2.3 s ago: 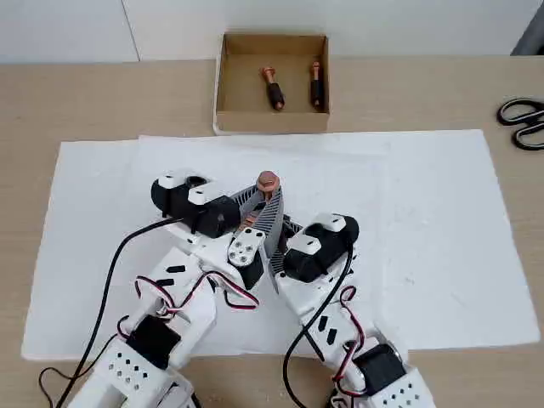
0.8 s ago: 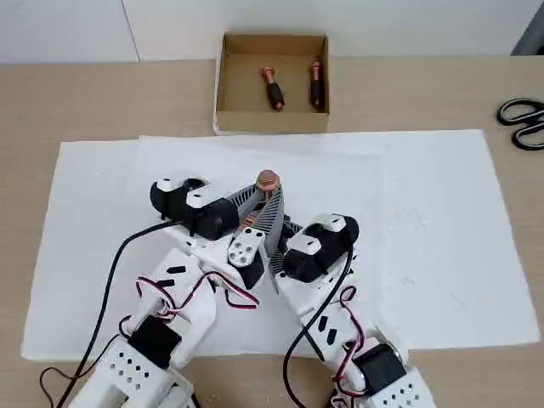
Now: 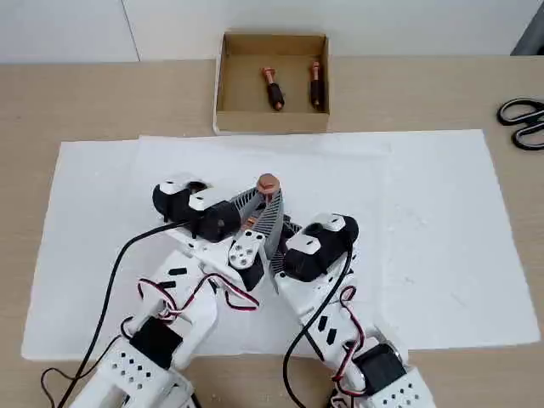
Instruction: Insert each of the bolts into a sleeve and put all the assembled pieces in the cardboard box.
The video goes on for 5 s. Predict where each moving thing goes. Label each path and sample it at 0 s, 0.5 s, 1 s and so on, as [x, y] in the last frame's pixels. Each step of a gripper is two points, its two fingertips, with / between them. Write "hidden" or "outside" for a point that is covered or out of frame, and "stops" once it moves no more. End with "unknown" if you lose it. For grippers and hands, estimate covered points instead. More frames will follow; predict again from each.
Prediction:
copper bolt: [269, 199] [272, 206] [273, 218] [275, 225] [279, 232] [290, 233] [313, 226] [349, 217] [346, 82] hidden hidden
black sleeve: [282, 228] [282, 228] [281, 229] [281, 229] [282, 229] [291, 228] [312, 226] [349, 218] hidden hidden hidden
left gripper: [261, 188]/[280, 190] [264, 195]/[283, 197] [264, 207]/[284, 211] [260, 207]/[282, 212] [254, 204]/[279, 210] [200, 198]/[229, 202] [75, 190]/[107, 186] [65, 269]/[88, 268] stops
right gripper: [273, 234]/[288, 223] [273, 234]/[288, 223] [271, 234]/[287, 223] [272, 234]/[287, 224] [272, 234]/[288, 224] [281, 230]/[298, 222] [302, 221]/[321, 217] [338, 210]/[360, 207] [333, 80]/[355, 75] [298, 54]/[314, 49] [293, 68]/[312, 62]

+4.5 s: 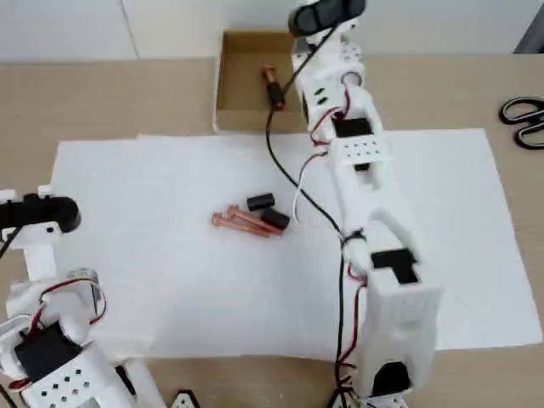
right gripper: [298, 54]/[314, 49] [293, 68]/[312, 62] [288, 82]/[309, 76] [292, 81]/[329, 70] [299, 81]/[335, 72] [319, 72]/[354, 64] [346, 56]/[388, 47] [354, 134]/[402, 118] [341, 210]/[383, 194] [328, 253]/[358, 236] [321, 250]/[349, 228]

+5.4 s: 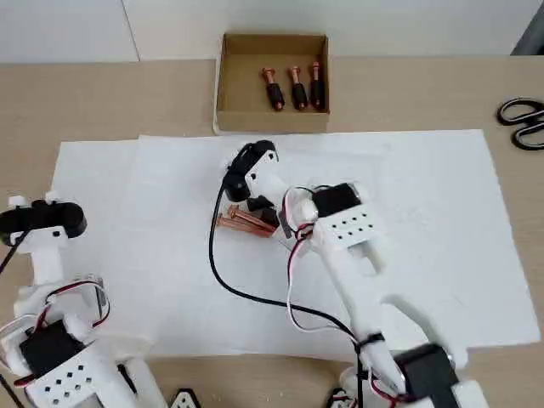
black sleeve: [275, 218] hidden hidden hidden [289, 204] [305, 210] [331, 219] [328, 220] [327, 218] stops
right gripper: [282, 238]/[309, 214] [272, 226]/[296, 207] [273, 227]/[289, 209] [273, 226]/[285, 209] [279, 217]/[290, 201] [297, 217]/[309, 203] [320, 226]/[335, 216] [318, 227]/[332, 217] [318, 225]/[332, 214] stops

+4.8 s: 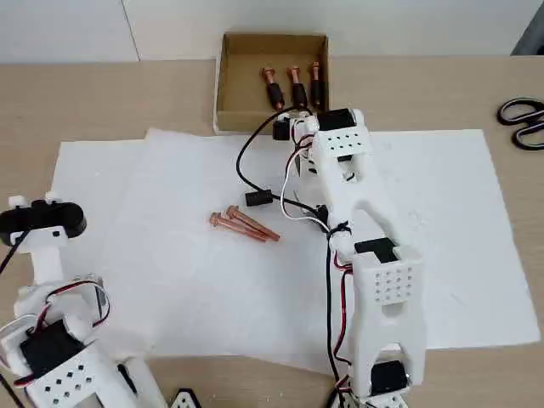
copper bolt: [237, 228] [237, 228] [237, 228] [237, 228] [237, 228] [237, 228] [237, 228] [237, 228] [231, 232] [225, 236] [215, 235]
black sleeve: [326, 214] [325, 216] [327, 213] [354, 189] [376, 188] [388, 193] stops
left gripper: [70, 279]/[94, 278] [70, 279]/[94, 278] [70, 279]/[94, 278] [62, 264]/[87, 262] [142, 213]/[171, 215] [211, 229]/[239, 232] [220, 245]/[244, 241] [223, 232]/[246, 224] [218, 230]/[237, 225] [214, 228]/[228, 226] [208, 222]/[220, 224]
right gripper: [318, 222]/[332, 210] [316, 224]/[330, 212] [319, 223]/[330, 208] [347, 196]/[358, 181] [369, 193]/[381, 179] [379, 196]/[394, 184] stops

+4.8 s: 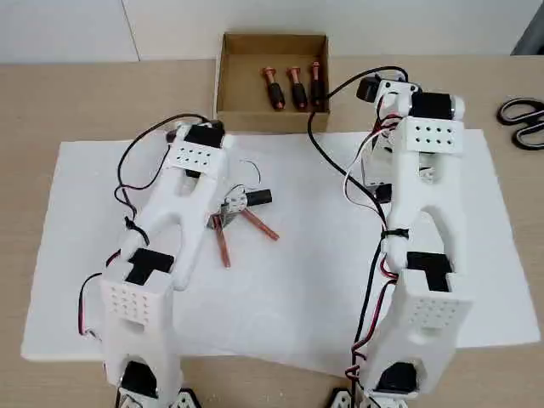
copper bolt: [221, 239] [206, 230] [204, 227] [205, 226] [204, 208] [185, 179] [149, 148] [127, 153] [116, 181] [159, 170] [194, 165]
black sleeve: [388, 193] [388, 193] [388, 193] [388, 193] [388, 193] hidden [368, 173] [368, 188] [369, 214] [318, 212] [280, 216]
left gripper: [211, 227]/[223, 227] [204, 216]/[215, 220] [203, 216]/[214, 222] [203, 217]/[214, 223] [203, 197]/[215, 202] [180, 167]/[195, 170] [137, 130]/[159, 132] [111, 132]/[137, 134] [98, 161]/[125, 161] [144, 150]/[169, 149] [182, 146]/[206, 145]
right gripper: [379, 196]/[394, 184] [379, 196]/[394, 184] [379, 196]/[394, 184] [379, 196]/[394, 184] [379, 196]/[394, 184] [370, 172]/[388, 163] [357, 170]/[383, 163] [353, 190]/[382, 183] [354, 207]/[382, 202] [305, 210]/[329, 203] [268, 218]/[289, 209]

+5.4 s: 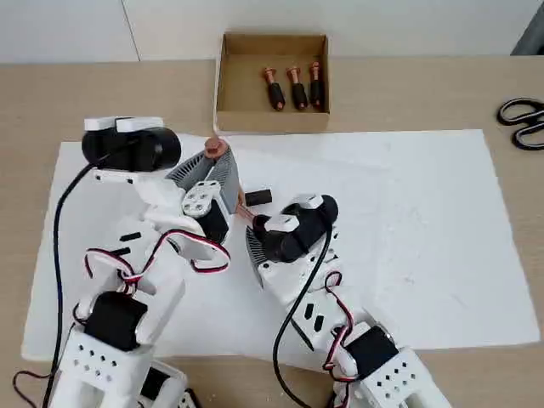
copper bolt: [216, 169] [227, 176] [240, 184] [251, 194] [254, 206] [258, 218] [260, 225] [261, 227] [264, 175] [267, 123] [270, 75]
left gripper: [205, 152]/[228, 151] [217, 159]/[239, 159] [230, 168]/[252, 169] [241, 178]/[263, 180] [245, 192]/[265, 195] [248, 205]/[268, 209] [239, 210]/[265, 219] [224, 210]/[257, 226] [196, 217]/[230, 230] [167, 224]/[202, 234] [140, 231]/[177, 237]
right gripper: [251, 230]/[272, 220] [251, 230]/[272, 220] [251, 230]/[272, 220] [251, 230]/[272, 220] [251, 231]/[271, 221] [250, 231]/[271, 221] [250, 231]/[271, 221] [251, 227]/[272, 217] [254, 175]/[275, 166] [258, 123]/[277, 116] [261, 75]/[280, 69]

